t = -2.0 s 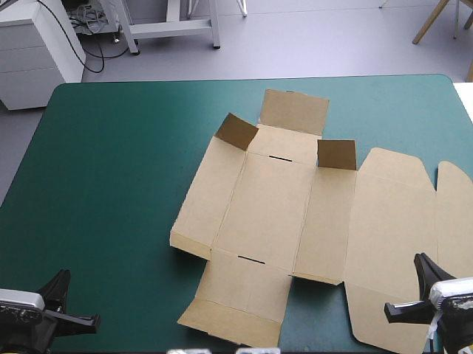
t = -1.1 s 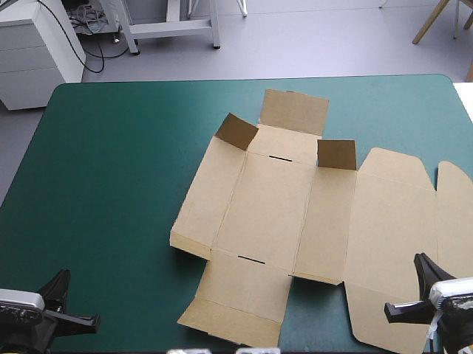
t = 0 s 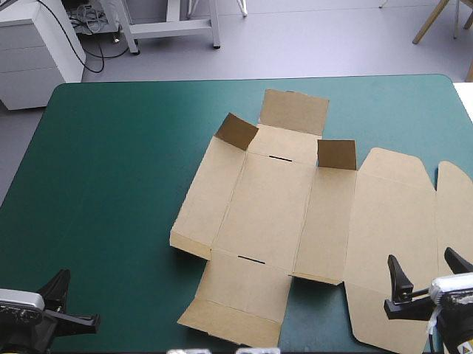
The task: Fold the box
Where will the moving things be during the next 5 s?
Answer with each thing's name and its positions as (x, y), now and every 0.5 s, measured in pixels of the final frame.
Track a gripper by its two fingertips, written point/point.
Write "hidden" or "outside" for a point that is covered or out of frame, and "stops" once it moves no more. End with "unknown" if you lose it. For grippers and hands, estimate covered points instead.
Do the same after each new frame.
brown cardboard box: (327, 229) (327, 229) (327, 229) (327, 229) (327, 229) (326, 228) (305, 230) (273, 234) (268, 233) (263, 233) (259, 233)
right gripper: (391, 256)/(449, 249) (389, 194)/(436, 185) (372, 148)/(411, 135) (340, 151)/(362, 135) (331, 158)/(344, 145) (333, 160)/(338, 154) (313, 160)/(315, 156) (275, 160)/(277, 153) (268, 160)/(271, 148) (261, 159)/(266, 142) (260, 156)/(271, 135)

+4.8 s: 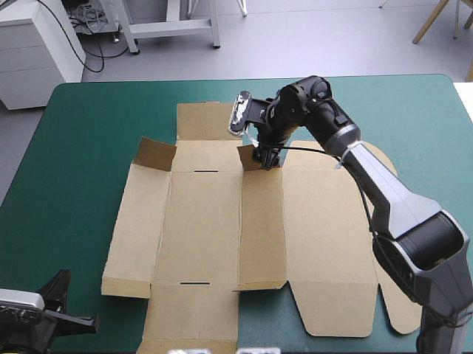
brown cardboard box: (259, 233) (259, 233) (259, 233) (259, 233) (259, 233) (260, 233) (260, 233) (260, 233) (257, 235) (253, 237) (248, 240)
left gripper: (63, 270)/(68, 271) (58, 269)/(68, 270) (31, 269)/(86, 269) (29, 239)/(85, 238) (57, 207)/(96, 212) (84, 194)/(111, 200) (108, 207)/(130, 209) (132, 221)/(150, 219) (142, 222)/(156, 219) (144, 216)/(154, 215) (146, 211)/(153, 212)
right gripper: (256, 159)/(262, 139) (265, 150)/(283, 129) (271, 141)/(296, 123) (299, 143)/(341, 130) (346, 186)/(392, 174) (378, 220)/(420, 210) (392, 242)/(418, 235) (405, 264)/(416, 260) (410, 272)/(415, 268) stops

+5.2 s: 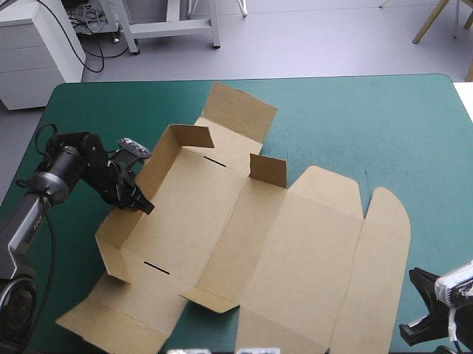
brown cardboard box: (247, 240) (249, 236) (252, 232) (262, 226) (263, 232) (261, 232) (261, 232) (261, 232) (261, 232) (255, 234) (252, 236)
left gripper: (146, 209)/(152, 210) (178, 179)/(181, 178) (209, 149)/(210, 146) (232, 145)/(232, 141) (232, 159)/(232, 154) (228, 160)/(228, 156) stops
right gripper: (410, 271)/(415, 268) (410, 271)/(415, 268) (410, 271)/(415, 268) (410, 271)/(415, 267) (410, 269)/(415, 265) (390, 255)/(439, 245) (376, 196)/(425, 188) (363, 135)/(412, 130) (355, 132)/(399, 129) (350, 147)/(392, 144) (350, 166)/(388, 164)

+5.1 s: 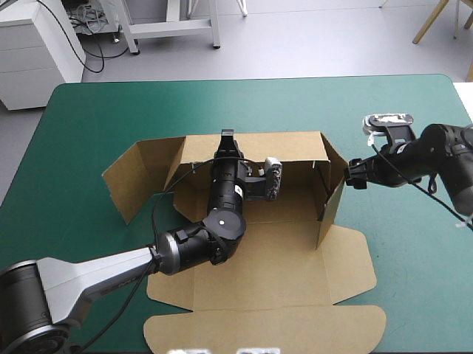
brown cardboard box: (251, 236) (251, 236) (250, 237) (245, 239) (242, 241) (252, 234) (260, 230) (265, 229) (268, 229) (268, 231) (266, 246)
left gripper: (228, 160)/(228, 156) (228, 160)/(228, 156) (228, 160)/(228, 156) (228, 160)/(228, 156) (227, 161)/(227, 155) (235, 176)/(235, 148) (212, 171)/(222, 142) (155, 143)/(185, 139) (99, 129)/(136, 143) (51, 150)/(69, 166) (48, 168)/(66, 182)
right gripper: (350, 171)/(387, 170) (319, 196)/(355, 191) (297, 197)/(329, 184) (302, 192)/(322, 184) (308, 186)/(315, 183) (316, 172)/(323, 170) (323, 163)/(329, 161) (327, 159)/(333, 158) (330, 157)/(336, 156) (330, 159)/(336, 157) (328, 170)/(335, 168)

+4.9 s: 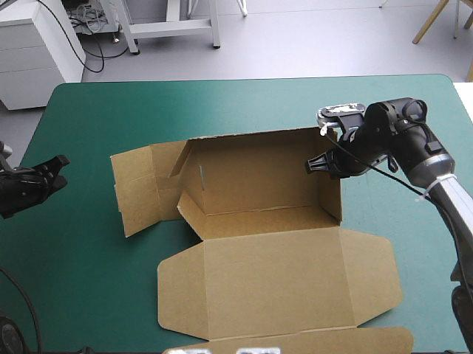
brown cardboard box: (266, 247) (265, 242) (264, 237) (268, 234) (271, 231) (271, 231) (271, 231) (271, 231) (271, 223) (272, 202) (275, 187)
right gripper: (329, 170)/(336, 169) (323, 164)/(330, 163) (318, 157)/(327, 156) (315, 146)/(338, 144) (312, 136)/(350, 132) (321, 128)/(360, 124) (314, 145)/(352, 140) (308, 161)/(344, 157) (313, 163)/(344, 159) (337, 137)/(355, 134) (359, 117)/(366, 116)

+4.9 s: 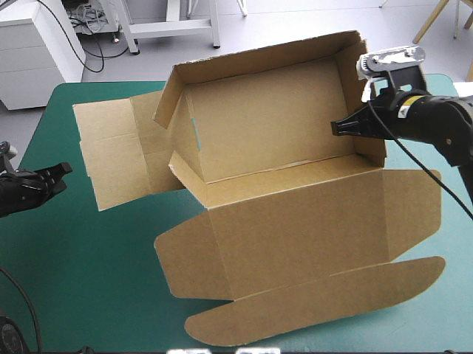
brown cardboard box: (273, 185) (278, 193) (267, 190) (257, 184) (259, 187) (275, 187) (282, 184) (284, 185) (282, 184) (276, 179) (277, 178)
left gripper: (47, 173)/(66, 186) (61, 174)/(76, 184) (78, 167)/(89, 178) (101, 161)/(110, 172) (129, 149)/(136, 160) (156, 136)/(162, 147) (160, 136)/(174, 146) (180, 137)/(196, 147) (177, 139)/(211, 143) (169, 135)/(213, 135) (174, 134)/(194, 133)
right gripper: (358, 116)/(365, 114) (356, 120)/(363, 118) (343, 114)/(350, 113) (338, 110)/(345, 108) (334, 110)/(341, 108) (334, 112)/(342, 111) (338, 112)/(345, 111) (338, 112)/(345, 111) (333, 111)/(340, 109) (326, 107)/(334, 105) (329, 108)/(337, 107)

